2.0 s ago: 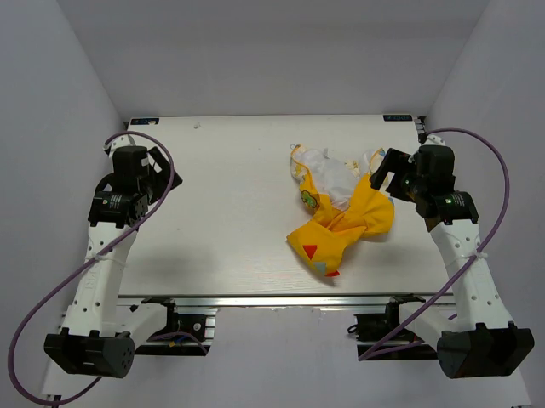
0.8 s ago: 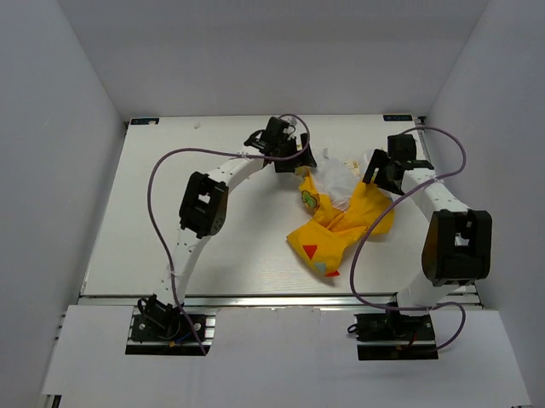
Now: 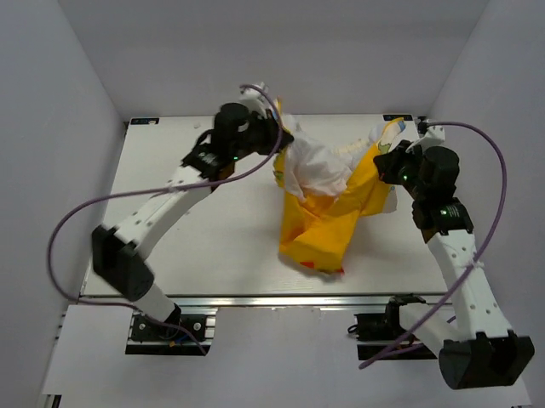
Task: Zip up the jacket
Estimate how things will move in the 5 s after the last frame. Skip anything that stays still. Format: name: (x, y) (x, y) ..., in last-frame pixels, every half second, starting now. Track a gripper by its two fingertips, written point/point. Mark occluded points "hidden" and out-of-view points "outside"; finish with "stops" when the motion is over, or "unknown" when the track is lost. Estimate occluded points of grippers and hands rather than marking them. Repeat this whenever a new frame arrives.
yellow and cream printed jacket: (329, 189) (294, 208) (285, 214) (285, 214) (285, 218) (299, 218) (288, 220) (288, 220) (286, 221) (307, 174) (322, 160)
robot's left gripper: (292, 139)/(292, 139) (269, 182)/(285, 181) (243, 173)/(273, 171) (263, 152)/(289, 153) (277, 170)/(277, 170) (244, 207)/(246, 206) (229, 198)/(257, 198) (284, 165)/(302, 179) (298, 191)/(298, 191) (286, 149)/(286, 149) (275, 127)/(275, 127)
robot's right gripper: (376, 158)/(376, 158) (309, 161)/(312, 161) (321, 189)/(346, 186) (308, 261)/(332, 255) (327, 253)/(327, 253) (347, 178)/(347, 178) (343, 185)/(369, 189) (337, 234)/(359, 245) (332, 214)/(343, 220) (351, 153)/(351, 153) (388, 117)/(388, 117)

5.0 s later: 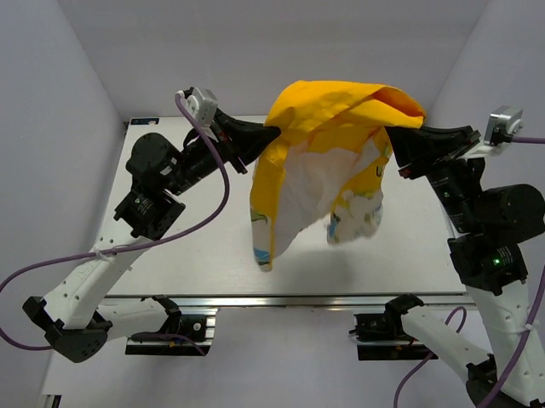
yellow and cream printed jacket: (324, 159) (291, 179) (295, 184) (296, 184) (298, 184) (298, 191) stops
robot's left gripper: (277, 125)/(277, 125) (275, 116)/(275, 116) (246, 158)/(271, 152) (247, 182)/(272, 179) (260, 210)/(282, 208) (254, 237)/(274, 233) (250, 220)/(273, 218) (236, 233)/(260, 231) (233, 235)/(257, 232) (231, 236)/(256, 233) (250, 246)/(276, 250)
robot's right gripper: (387, 115)/(387, 115) (334, 119)/(334, 119) (307, 153)/(331, 154) (291, 212)/(314, 209) (296, 230)/(318, 230) (331, 216)/(353, 223) (315, 209)/(341, 205) (298, 241)/(322, 235) (302, 241)/(321, 238) (313, 238)/(316, 237) (314, 237)/(314, 237)

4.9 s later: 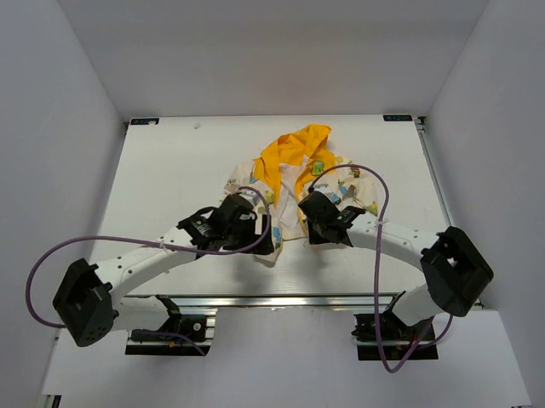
robot's left gripper: (247, 246)/(273, 249) (258, 254)/(279, 261) (265, 259)/(272, 262) (266, 257)/(278, 261) (267, 252)/(279, 256) (271, 257)/(275, 258) (271, 257)/(280, 259) (271, 256)/(281, 259) (278, 254)/(283, 255) (276, 250)/(276, 250) (282, 206)/(282, 206)
robot's right gripper: (314, 237)/(314, 237) (318, 241)/(318, 241) (321, 251)/(321, 251) (318, 250)/(318, 250) (318, 250)/(318, 250) (318, 250)/(318, 250) (318, 249)/(318, 249) (320, 250)/(320, 250) (320, 249)/(320, 249) (316, 240)/(316, 240) (302, 210)/(302, 210)

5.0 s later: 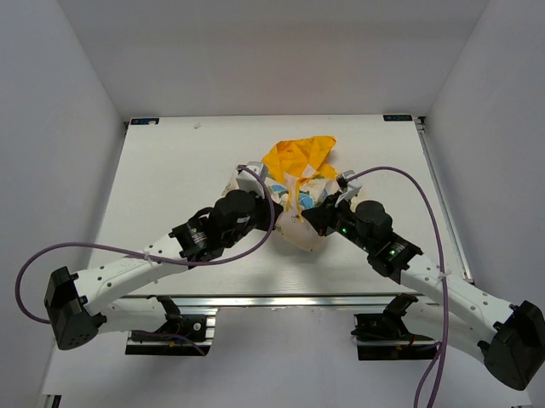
yellow and cream printed jacket: (296, 194) (296, 199) (295, 201) (296, 201) (297, 201) (298, 203) (297, 205) (296, 209) (294, 210) (287, 209) (287, 209)
robot's left gripper: (281, 206)/(281, 206) (287, 201)/(287, 201) (295, 201)/(295, 201) (299, 204)/(299, 204) (297, 212)/(297, 212) (282, 204)/(282, 204) (291, 195)/(291, 195) (290, 204)/(290, 204) (290, 204)/(290, 204) (275, 187)/(275, 187) (274, 178)/(274, 178)
robot's right gripper: (303, 211)/(303, 211) (301, 206)/(301, 206) (309, 196)/(309, 196) (313, 187)/(313, 187) (307, 182)/(307, 182) (322, 183)/(322, 183) (312, 208)/(312, 208) (311, 206)/(311, 206) (309, 205)/(309, 205) (297, 182)/(297, 182) (297, 176)/(297, 176)

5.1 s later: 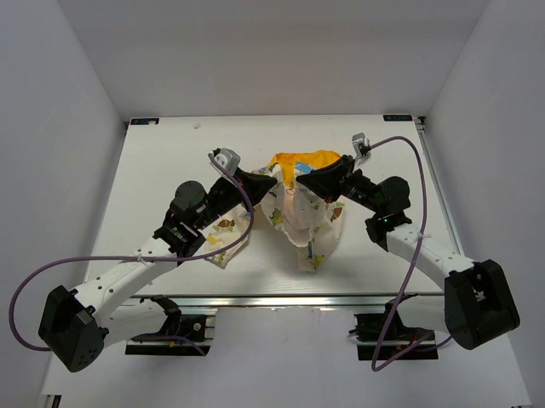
robot's left gripper: (276, 178)/(276, 178) (277, 179)/(277, 179) (279, 181)/(279, 181) (277, 183)/(277, 183) (276, 183)/(276, 183) (279, 184)/(279, 184) (280, 183)/(280, 183) (280, 183)/(280, 183) (280, 187)/(280, 187) (283, 190)/(283, 190) (286, 198)/(286, 198)

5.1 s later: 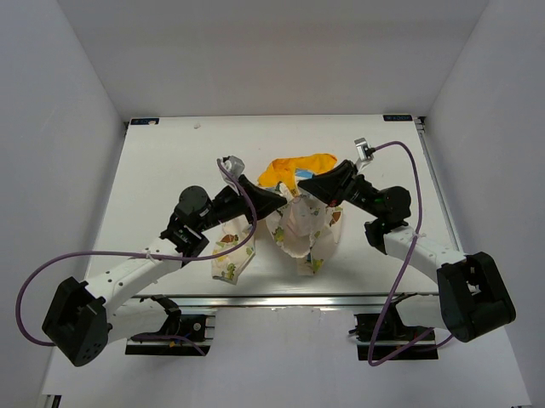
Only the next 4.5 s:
robot's left gripper: (287, 200)/(287, 200) (289, 208)/(289, 208) (293, 217)/(293, 217) (291, 221)/(291, 221) (289, 224)/(289, 224) (288, 224)/(288, 224) (289, 223)/(289, 223) (289, 222)/(289, 222) (288, 224)/(288, 224) (285, 226)/(285, 226)
robot's right gripper: (299, 180)/(299, 180) (301, 188)/(301, 188) (298, 195)/(298, 195) (299, 202)/(309, 199) (296, 219)/(320, 208) (299, 237)/(319, 224) (296, 230)/(307, 223) (301, 225)/(301, 225) (301, 224)/(301, 224) (296, 213)/(296, 213)

